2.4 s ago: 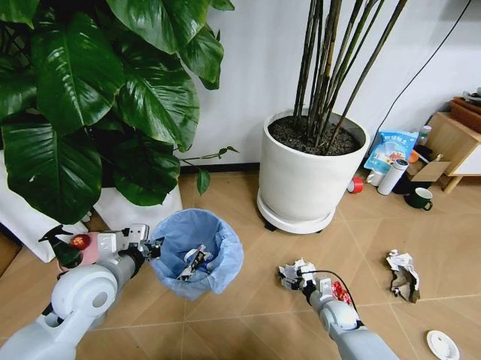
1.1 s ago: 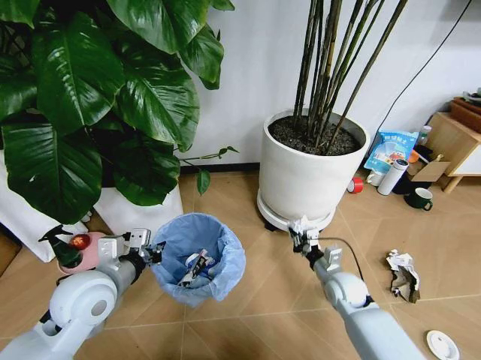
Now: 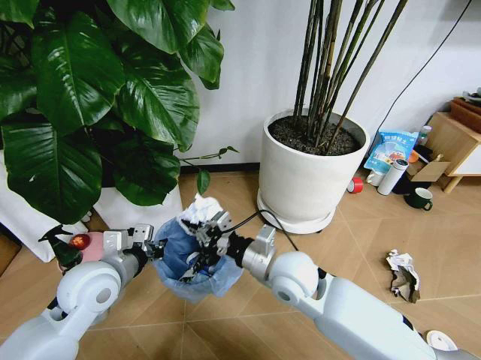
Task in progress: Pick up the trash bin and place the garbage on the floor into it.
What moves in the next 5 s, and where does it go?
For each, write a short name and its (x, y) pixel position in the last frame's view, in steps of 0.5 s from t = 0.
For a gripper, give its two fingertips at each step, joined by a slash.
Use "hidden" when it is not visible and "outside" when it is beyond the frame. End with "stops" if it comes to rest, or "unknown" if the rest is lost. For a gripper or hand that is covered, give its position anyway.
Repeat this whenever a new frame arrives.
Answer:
crumpled white paper: (201, 214) (191, 227) (188, 234) (186, 240) (185, 241) (186, 243) (186, 245) stops
crushed red can: hidden hidden hidden hidden (340, 293) (340, 293) (340, 293) (337, 292) (335, 290) (295, 258) (255, 226)
robot's right gripper: (184, 221)/(184, 221) (180, 227)/(173, 235) (191, 218)/(171, 237) (259, 193)/(235, 206) (333, 233)/(310, 240) (351, 270)/(328, 272) (345, 283)/(323, 286) (337, 288)/(322, 290) (330, 290)/(323, 290) (328, 254)/(320, 255) (276, 205)/(269, 208)

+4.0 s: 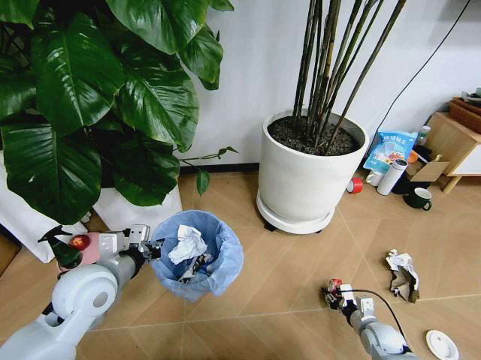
crushed red can: (335, 290) (295, 258) (255, 226) (215, 194) (195, 218) (207, 242) (211, 255) (211, 258) stops
white plastic cup lid: (443, 346) hidden hidden hidden hidden hidden hidden hidden (443, 346) hidden (398, 347)
torn brown and white cardboard: (404, 276) (404, 276) (404, 276) (404, 276) (404, 276) (404, 276) (404, 276) (404, 276) (404, 276) (393, 276) (375, 276)
robot's right gripper: (330, 290)/(323, 290) (328, 254)/(320, 255) (276, 205)/(269, 208) (207, 196)/(199, 201) (189, 218)/(179, 227) (198, 213)/(176, 231) (255, 196)/(232, 209) (317, 211)/(291, 221) (343, 225)/(314, 231) (345, 227)/(316, 232) (346, 228)/(317, 232)

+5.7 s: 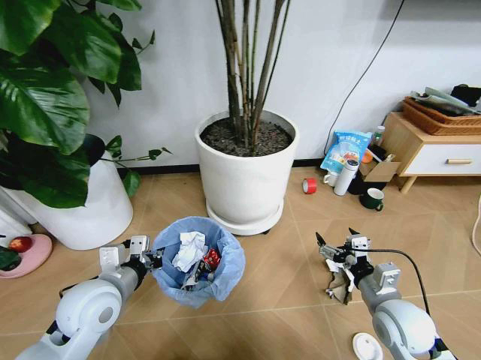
trash bin with blue liner: (198, 261) (199, 261) (200, 261) (203, 263) (202, 263) (202, 262) (202, 262) (203, 261) (203, 260) (203, 253) (206, 239)
crumpled white paper: (190, 250) (190, 250) (191, 251) (194, 252) (193, 252) (194, 251) (194, 250) (194, 250) (195, 249) (195, 243) (198, 230)
crushed red can: (212, 259) (212, 259) (213, 260) (216, 262) (215, 262) (215, 260) (215, 260) (215, 259) (216, 258) (215, 253) (218, 241)
white plastic cup lid: (368, 348) (358, 348) (349, 349) (349, 349) (350, 349) (350, 347) (347, 327) (342, 301) (331, 266) (290, 206) (241, 198)
torn brown and white cardboard: (340, 277) (332, 278) (325, 278) stops
robot's left gripper: (163, 249)/(164, 249) (163, 249)/(163, 249) (164, 249)/(164, 249) (168, 251)/(168, 251) (167, 250)/(167, 250) (168, 249)/(168, 249) (167, 247)/(167, 247) (167, 247)/(167, 247) (168, 248)/(168, 248) (168, 239)/(168, 239) (173, 226)/(173, 226)
robot's right gripper: (347, 229)/(318, 233) (353, 232)/(325, 238) (370, 277)/(347, 290) (385, 323)/(362, 336) (377, 333)/(354, 344) (368, 336)/(353, 343) (360, 337)/(354, 340) (351, 327)/(351, 327) (337, 247)/(337, 247) (300, 197)/(300, 197) (243, 187)/(243, 188)

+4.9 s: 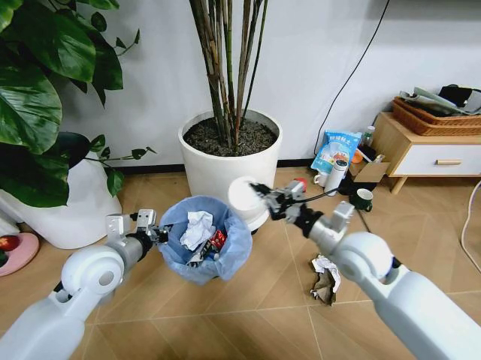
trash bin with blue liner: (205, 239) (208, 240) (210, 240) (207, 240) (204, 244) (204, 247) (203, 247) (204, 247) (205, 249) (206, 254) (209, 254)
crumpled white paper: (198, 229) (199, 231) (201, 233) (198, 233) (195, 236) (195, 239) (194, 239) (195, 239) (196, 241) (197, 245) (200, 245)
crushed red can: (217, 240) (219, 244) (221, 246) (219, 246) (216, 249) (216, 252) (216, 252) (217, 252) (217, 254) (218, 257) (221, 259)
white plastic cup lid: (246, 193) (222, 214) (204, 231) (202, 232) (200, 235) (200, 238) (199, 238) (199, 238) (201, 240) (202, 243) (206, 244)
torn brown and white cardboard: (325, 278) (325, 278) (325, 278) (325, 278) (325, 278) (325, 278) (325, 278) (321, 276) (322, 270) (317, 241) (280, 192)
robot's left gripper: (172, 226)/(172, 226) (177, 226)/(177, 226) (176, 226)/(177, 226) (173, 226)/(173, 226) (171, 229)/(171, 229) (170, 232)/(170, 232) (169, 232)/(169, 232) (169, 232)/(170, 232) (171, 234)/(171, 234) (171, 238)/(171, 238) (175, 241)/(175, 241)
robot's right gripper: (251, 186)/(251, 186) (218, 199)/(218, 200) (219, 195)/(207, 207) (273, 182)/(249, 197) (337, 212)/(311, 216) (348, 265)/(324, 263) (337, 278)/(315, 275) (329, 278)/(314, 276) (325, 275)/(322, 274) (331, 242)/(331, 242) (297, 178)/(297, 178)

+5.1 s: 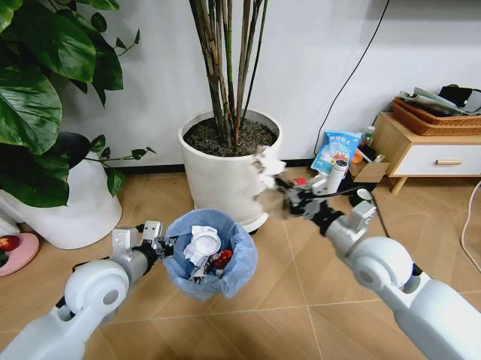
torn brown and white cardboard: (273, 182) (218, 200) (207, 215) (205, 224) (203, 233) (199, 243) (198, 246) (201, 247) stops
robot's left gripper: (175, 239)/(176, 239) (178, 231)/(178, 231) (178, 231)/(178, 231) (178, 230)/(178, 230) (177, 229)/(177, 229) (173, 234)/(173, 234) (170, 239)/(170, 239) stops
robot's right gripper: (285, 178)/(285, 178) (223, 195)/(223, 195) (216, 208)/(212, 212) (222, 202)/(206, 217) (232, 189)/(208, 209) (276, 180)/(249, 193) (322, 199)/(292, 207) (345, 219)/(312, 223) (345, 225)/(312, 229) (341, 227)/(308, 231) (336, 228)/(303, 233)

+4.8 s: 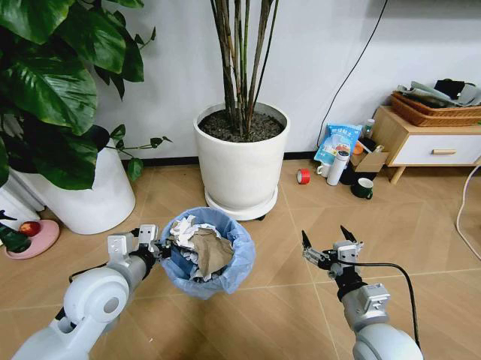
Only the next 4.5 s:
robot's right gripper: (338, 227)/(305, 232) (333, 229)/(300, 235) (329, 230)/(296, 237) stops

